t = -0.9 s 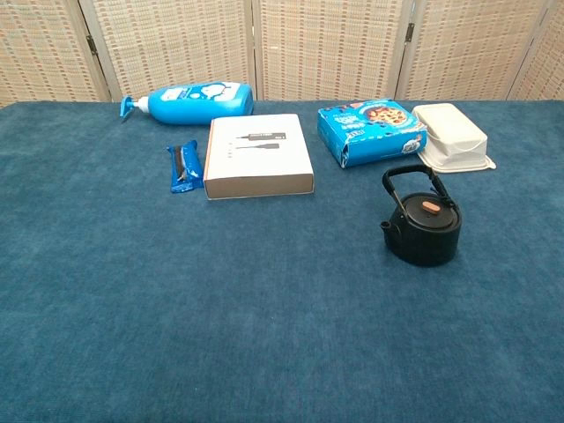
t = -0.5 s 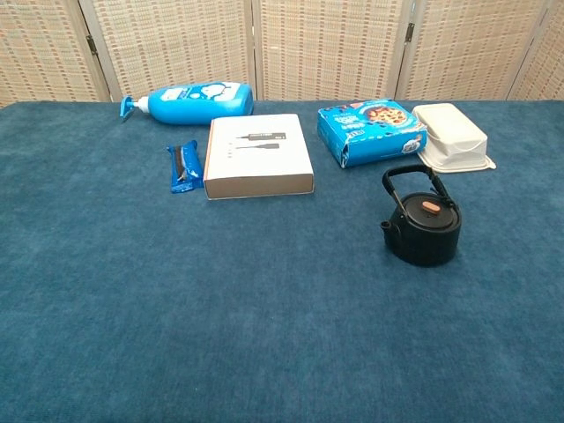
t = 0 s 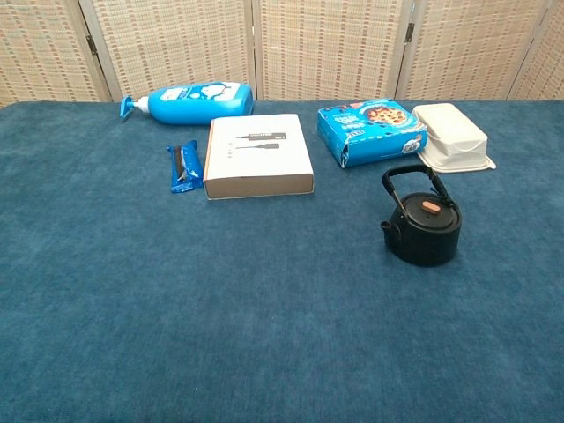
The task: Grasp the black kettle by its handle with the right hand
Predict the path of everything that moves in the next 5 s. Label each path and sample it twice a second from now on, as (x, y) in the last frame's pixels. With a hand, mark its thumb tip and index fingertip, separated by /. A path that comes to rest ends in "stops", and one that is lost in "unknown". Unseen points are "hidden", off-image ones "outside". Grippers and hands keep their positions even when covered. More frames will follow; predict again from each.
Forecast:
five-fingered robot hand: outside (492, 115)/(445, 123) (431, 138)/(405, 151) (405, 159)/(389, 175) (411, 150)/(394, 167) (446, 162)/(422, 172) (490, 220)/(444, 182) (506, 260)/(457, 206) (494, 268)/(459, 228) (486, 267)/(461, 241) (484, 273)/(463, 247)

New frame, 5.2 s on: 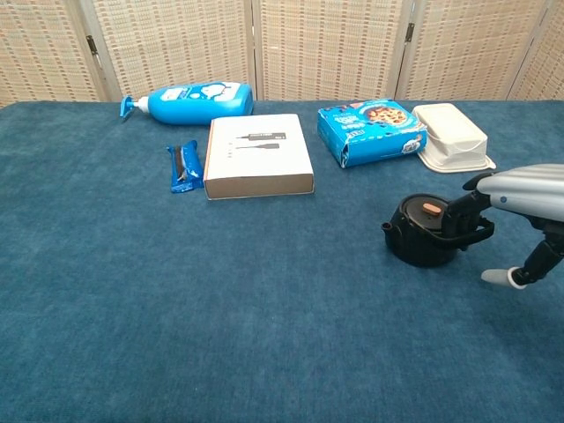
black kettle: (427, 230) (427, 230) (427, 230) (426, 229) (427, 231) (439, 238) (439, 228) (448, 214) (473, 209) (486, 207) (482, 201)
five-fingered robot hand: (483, 276)/(464, 249) (481, 285)/(464, 261) (475, 287)/(472, 268) (463, 273)/(486, 254) (462, 272)/(491, 236) (462, 258)/(495, 216) (463, 229)/(500, 185) (471, 212)/(516, 164) (478, 199)/(531, 154) (475, 187)/(535, 149) (468, 168)/(527, 145)

